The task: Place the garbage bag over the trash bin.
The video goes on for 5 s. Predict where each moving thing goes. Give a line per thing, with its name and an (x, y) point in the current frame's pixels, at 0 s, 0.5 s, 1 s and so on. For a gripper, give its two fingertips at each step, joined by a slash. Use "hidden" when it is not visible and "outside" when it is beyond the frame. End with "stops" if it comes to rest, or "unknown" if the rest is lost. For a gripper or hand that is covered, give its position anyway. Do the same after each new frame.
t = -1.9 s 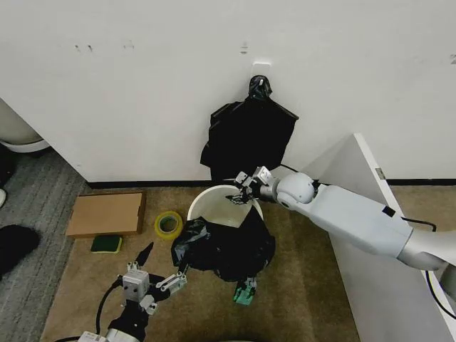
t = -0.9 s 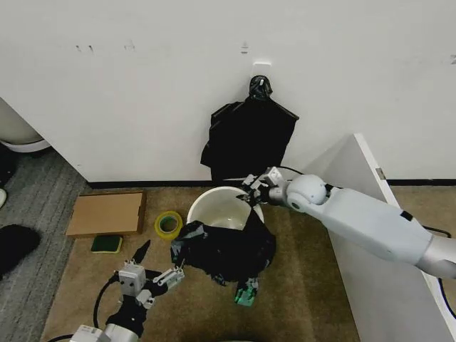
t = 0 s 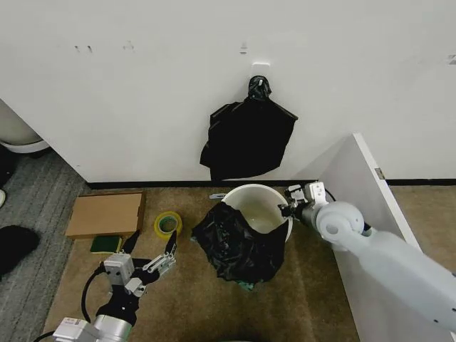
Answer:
black garbage bag: (239, 247) (232, 232) (229, 229) (225, 231) (219, 234) (213, 238) (213, 240) stops
white trash bin: (254, 222) (252, 220) (253, 223) (250, 225) (244, 227) (239, 229) stops
robot's left gripper: (142, 232)/(176, 233) (137, 224)/(171, 225) (138, 230)/(172, 230) (138, 232)/(172, 232) (139, 234)/(173, 232) (139, 233)/(174, 232) (137, 234)/(171, 232) (109, 243)/(142, 236) (90, 239)/(123, 234) (63, 246)/(97, 238) (67, 247)/(100, 237)
robot's right gripper: (279, 208)/(279, 208) (284, 209)/(284, 209) (287, 223)/(287, 223) (281, 225)/(280, 225) (279, 233)/(278, 233) (269, 236)/(268, 236) (278, 234)/(268, 230) (310, 222)/(282, 219) (272, 219)/(245, 234) (223, 217)/(198, 241) (188, 234)/(167, 264)

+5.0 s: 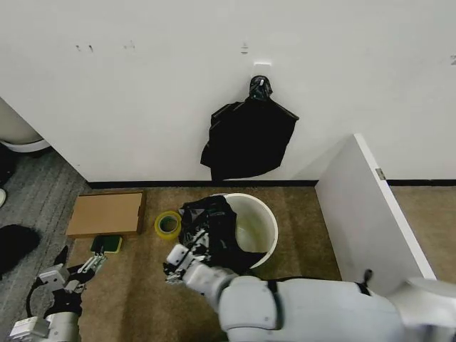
robot's left gripper: (67, 247)/(100, 237) (76, 243)/(108, 235) (77, 242)/(108, 233) (82, 239)/(111, 230) (83, 237)/(112, 228) (102, 241)/(130, 233) (116, 247)/(143, 240) (127, 242)/(155, 236) (162, 226)/(189, 226) (164, 220)/(189, 218) (180, 226)/(203, 225)
robot's right gripper: (188, 234)/(167, 264) (180, 246)/(161, 275) (175, 249)/(158, 276) (186, 252)/(178, 268) (183, 258)/(182, 259) (185, 251)/(185, 251) (195, 232)/(195, 232) (205, 225)/(205, 225) (223, 223)/(223, 223) (231, 225)/(231, 225) (232, 224)/(232, 225)

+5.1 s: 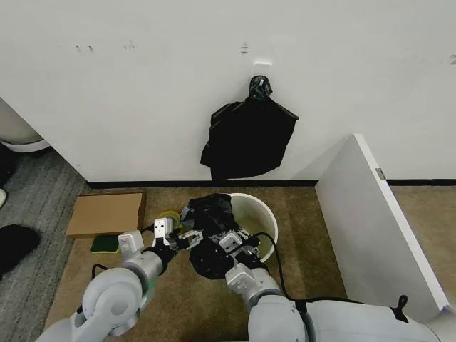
black garbage bag: (213, 236) (214, 236) (214, 237) (215, 237) (217, 239) (210, 230) (210, 227) (212, 227) (214, 226) (218, 229) (221, 232)
white trash bin: (237, 232) (237, 232) (237, 232) (237, 232) (242, 240) (223, 235) (217, 230) (216, 226) (216, 223) (222, 227) (229, 231)
robot's left gripper: (181, 229)/(205, 226) (188, 233)/(208, 229) (194, 235)/(214, 232) (202, 235)/(214, 234) (210, 235)/(211, 235) (193, 233)/(194, 233) (182, 224)/(183, 224) (180, 223)/(181, 223) (181, 221)/(182, 221) (186, 220)/(187, 220) (194, 225)/(196, 225)
robot's right gripper: (232, 225)/(232, 225) (235, 224)/(235, 224) (234, 225)/(234, 225) (233, 226)/(233, 226) (232, 227)/(232, 227) (238, 221)/(238, 221) (263, 213)/(263, 213) (271, 235)/(270, 235) (255, 231)/(244, 237) (245, 198)/(223, 224) (224, 199)/(216, 225)

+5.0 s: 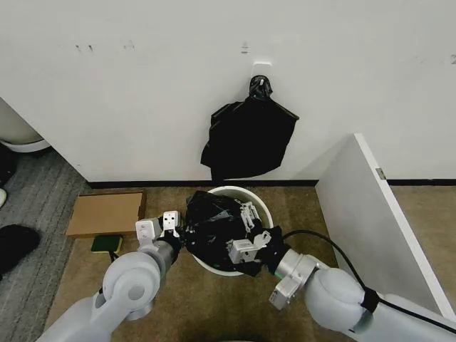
black garbage bag: (221, 232) (223, 234) (225, 237) (229, 244) (229, 241) (232, 241) (230, 241) (226, 240) (222, 238) (225, 233) (226, 233)
white trash bin: (229, 231) (231, 233) (233, 236) (230, 244) (226, 241) (229, 244) (227, 244) (223, 243) (219, 242) (222, 237) (223, 238)
robot's left gripper: (194, 225)/(196, 225) (197, 225)/(199, 225) (196, 227)/(198, 227) (194, 231)/(195, 232) (192, 226)/(193, 227) (193, 220)/(195, 220) (190, 223)/(191, 223) (190, 225)/(191, 225) (183, 226)/(185, 227) (185, 222)/(187, 222) (187, 222)/(189, 222)
robot's right gripper: (224, 199)/(216, 225) (219, 213)/(217, 225) (220, 217)/(220, 217) (231, 196)/(231, 196) (249, 190)/(249, 190) (260, 200)/(259, 200) (254, 192)/(251, 194) (275, 191)/(256, 203) (290, 209)/(263, 211) (287, 220)/(265, 218) (275, 223)/(265, 221)

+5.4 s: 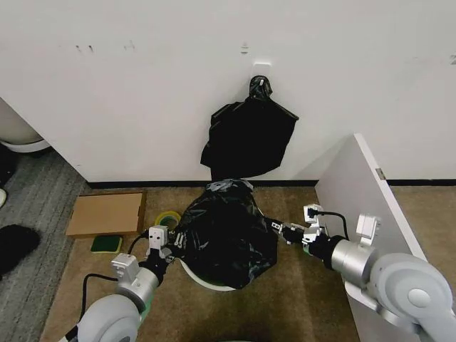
black garbage bag: (227, 234) (228, 232) (226, 229) (217, 219) (223, 226) (226, 228) (226, 229) (226, 229) (225, 227) (218, 221) (210, 216)
white trash bin: (224, 239) (224, 238) (219, 234) (214, 224) (219, 231) (223, 233) (225, 234) (225, 234) (223, 231) (218, 220) (216, 210)
robot's left gripper: (188, 223)/(190, 223) (188, 223)/(189, 223) (181, 214)/(182, 214) (178, 211)/(180, 211) (183, 210)/(185, 210) (186, 212)/(188, 212) (189, 211)/(190, 212) (189, 211)/(191, 211) (187, 210)/(188, 210) (180, 209)/(181, 209) (182, 208)/(183, 207)
robot's right gripper: (267, 221)/(266, 221) (274, 216)/(274, 216) (285, 229)/(284, 229) (287, 229)/(286, 229) (283, 236)/(269, 240) (264, 244)/(238, 259) (247, 244)/(221, 259) (241, 246)/(222, 258) (237, 247)/(233, 250) (223, 257)/(223, 257) (216, 276)/(216, 276)

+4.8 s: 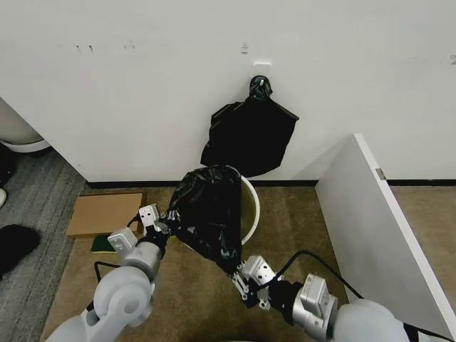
robot's left gripper: (179, 205)/(180, 204) (179, 205)/(181, 205) (171, 199)/(173, 198) (179, 199)/(180, 199) (179, 196)/(181, 196) (182, 196)/(183, 196) (184, 198)/(185, 198) (183, 197)/(184, 197) (180, 196)/(181, 195) (184, 200)/(185, 199) (185, 203)/(187, 202)
robot's right gripper: (218, 267)/(218, 268) (215, 271)/(215, 272) (227, 237)/(213, 256) (233, 236)/(208, 267) (232, 252)/(208, 272) (234, 253)/(210, 270) (224, 256)/(213, 262) (225, 248)/(225, 248) (199, 276)/(199, 276) (207, 279)/(207, 279) (224, 271)/(223, 271)

